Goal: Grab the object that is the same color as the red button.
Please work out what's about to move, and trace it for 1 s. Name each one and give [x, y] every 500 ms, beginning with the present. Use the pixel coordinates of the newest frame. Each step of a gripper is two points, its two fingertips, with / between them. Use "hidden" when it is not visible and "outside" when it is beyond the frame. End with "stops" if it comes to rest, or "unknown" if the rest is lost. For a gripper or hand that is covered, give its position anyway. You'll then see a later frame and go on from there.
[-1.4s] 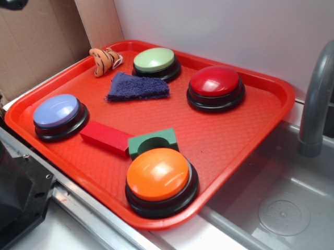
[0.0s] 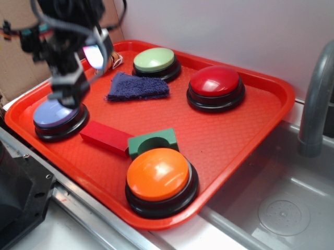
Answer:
robot's right gripper: [106, 68]/[89, 98] [125, 107]/[101, 136] [132, 131]/[106, 158]

